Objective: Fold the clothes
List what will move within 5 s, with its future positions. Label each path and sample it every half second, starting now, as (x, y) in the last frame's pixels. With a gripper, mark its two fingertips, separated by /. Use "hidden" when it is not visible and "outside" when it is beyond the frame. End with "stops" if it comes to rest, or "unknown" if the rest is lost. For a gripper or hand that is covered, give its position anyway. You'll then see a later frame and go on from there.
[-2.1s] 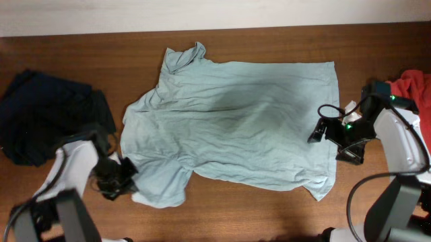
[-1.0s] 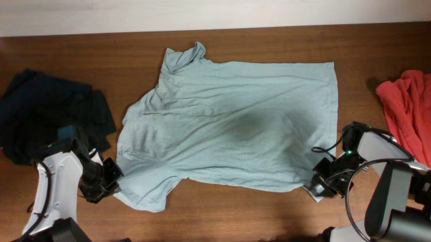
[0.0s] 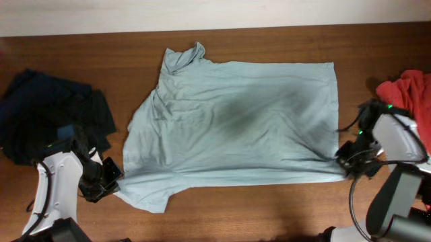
light blue T-shirt: (230, 125) (230, 130) (230, 130) (235, 131) (249, 134) stops
robot's left gripper: (118, 188)/(118, 188) (114, 196)/(125, 187) (112, 146)/(122, 142) (138, 103)/(141, 103) (137, 98)/(149, 99) (158, 70)/(174, 75) (174, 61)/(187, 68) (186, 73)/(194, 79) (186, 65)/(189, 67) (174, 34)/(174, 34) (153, 43)/(173, 50)
robot's right gripper: (345, 178)/(348, 180) (359, 170)/(369, 177) (323, 116)/(325, 118) (319, 125)/(319, 125) (343, 132)/(353, 139) (321, 96)/(332, 104) (264, 101)/(277, 105) stops

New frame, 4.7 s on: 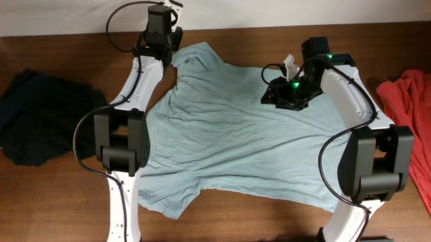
light blue T-shirt: (248, 134) (248, 134) (248, 134) (248, 134) (236, 130) (231, 130) (236, 133) (239, 133) (241, 131) stops
robot's left gripper: (167, 26)/(167, 26) (158, 68)/(179, 77) (156, 83)/(157, 83) (157, 94)/(167, 94) (157, 94)/(157, 94) (140, 88)/(142, 88) (132, 93)/(132, 93) (127, 76)/(142, 74) (174, 63)/(177, 64) (169, 41)/(185, 43) (132, 71)/(144, 70)
robot's right gripper: (261, 101)/(275, 106) (261, 102)/(276, 107) (262, 104)/(277, 109) (262, 106)/(278, 111) (270, 109)/(288, 114) (292, 129)/(295, 130) (320, 143)/(320, 144) (315, 138)/(324, 143) (305, 115)/(318, 122) (305, 114)/(318, 121) (309, 119)/(322, 125)

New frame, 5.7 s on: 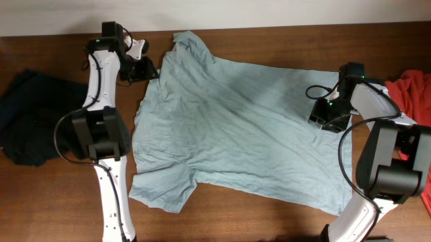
robot's left gripper: (149, 77)/(157, 76) (138, 75)/(138, 75) (122, 80)/(132, 77) (102, 71)/(119, 66) (94, 103)/(112, 98) (134, 189)/(150, 182) (146, 198)/(146, 198) (130, 190)/(137, 186) (126, 189)/(144, 178) (125, 185)/(144, 173) (125, 186)/(145, 174)
robot's right gripper: (309, 121)/(322, 127) (325, 124)/(326, 125) (325, 126)/(328, 128) (336, 110)/(350, 120) (335, 123)/(352, 135) (313, 156)/(334, 169) (310, 160)/(331, 174) (305, 174)/(327, 191) (297, 196)/(313, 212) (306, 193)/(321, 211) (306, 199)/(316, 211)

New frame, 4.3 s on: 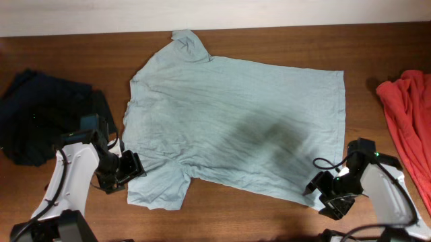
light blue T-shirt: (232, 124) (232, 124) (232, 124) (232, 124) (232, 124) (231, 125) (232, 122) (234, 113) (236, 107) (236, 104) (237, 103)
robot's left gripper: (125, 186)/(144, 174) (125, 185)/(145, 173) (124, 188)/(146, 175) (131, 199)/(152, 183) (139, 208)/(149, 199) (142, 206)/(150, 199) (142, 183)/(142, 183) (138, 136)/(138, 136) (148, 110)/(148, 110) (155, 106)/(155, 106) (154, 99)/(154, 98)
robot's right gripper: (303, 195)/(319, 212) (304, 202)/(316, 218) (313, 200)/(315, 202) (314, 201)/(314, 201) (314, 200)/(314, 200) (314, 200)/(314, 200) (315, 198)/(315, 199) (318, 172)/(319, 172) (314, 150)/(314, 150) (318, 140)/(319, 140) (318, 134)/(322, 140)

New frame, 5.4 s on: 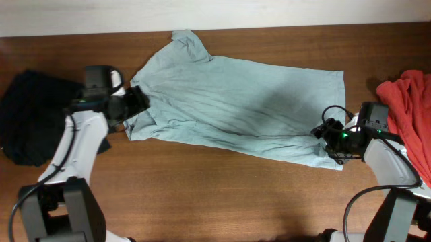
robot's left gripper: (129, 109)/(148, 99) (153, 122)/(153, 122) (156, 122)/(156, 122) (165, 99)/(165, 99) (153, 118)/(162, 117) (159, 122)/(161, 121) (161, 109)/(161, 109) (176, 95)/(177, 96) (173, 107)/(173, 107) (171, 101)/(171, 101) (171, 85)/(172, 85)
robot's right gripper: (312, 131)/(326, 148) (315, 145)/(318, 148) (315, 146)/(318, 149) (315, 146)/(317, 149) (314, 147)/(317, 150) stops

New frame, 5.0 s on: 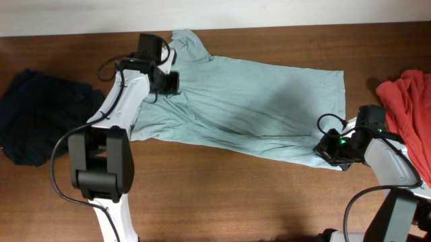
robot's left gripper: (171, 85)/(172, 85) (170, 100)/(170, 100) (176, 86)/(176, 86) (161, 95)/(161, 95) (158, 94)/(158, 94) (150, 70)/(151, 70) (143, 105)/(151, 104) (145, 124)/(153, 123) stops
robot's right gripper: (314, 149)/(317, 152) (314, 149)/(317, 152) (314, 149)/(317, 152) (314, 149)/(317, 153) (314, 149)/(317, 152) (314, 149)/(317, 153) (317, 147)/(319, 149) (314, 157)/(314, 158) (322, 138)/(322, 139) (319, 151)/(319, 152) (329, 138)/(329, 138)

